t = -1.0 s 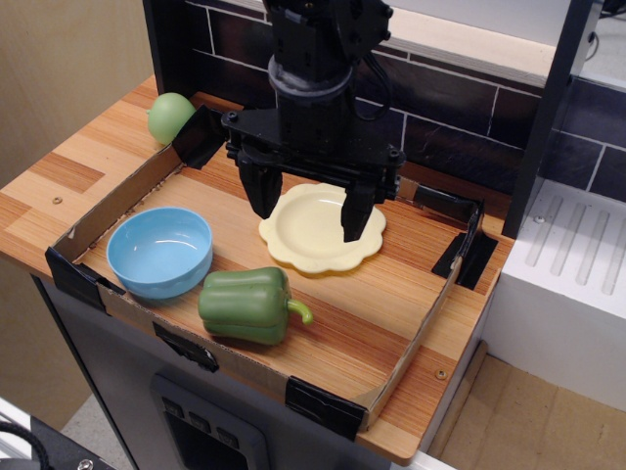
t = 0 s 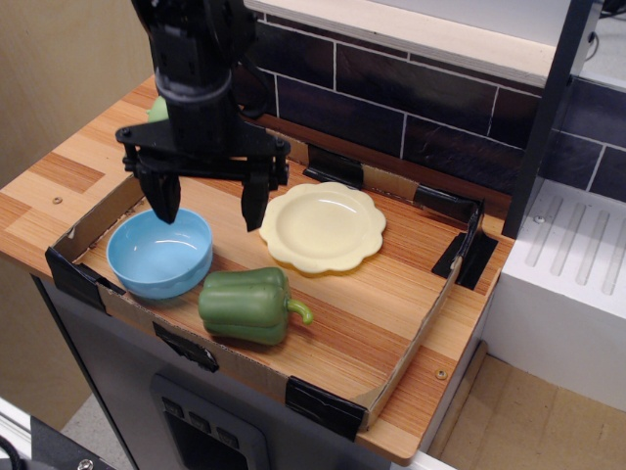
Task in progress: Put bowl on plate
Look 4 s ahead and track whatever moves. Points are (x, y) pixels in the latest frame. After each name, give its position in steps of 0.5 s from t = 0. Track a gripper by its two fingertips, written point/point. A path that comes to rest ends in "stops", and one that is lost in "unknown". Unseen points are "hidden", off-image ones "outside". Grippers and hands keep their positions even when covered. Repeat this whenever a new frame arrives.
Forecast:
light blue bowl: (159, 253) (159, 253) (159, 253) (187, 219) (235, 163) (305, 188) (323, 201) (323, 211) (323, 212)
black robot gripper: (168, 222)/(252, 230) (171, 249)/(236, 252) (191, 265)/(230, 267) (225, 231)/(247, 237) (275, 176)/(293, 186) (333, 203)/(350, 218) (349, 216)/(366, 230) (327, 221)/(372, 240) (316, 169)/(393, 192)

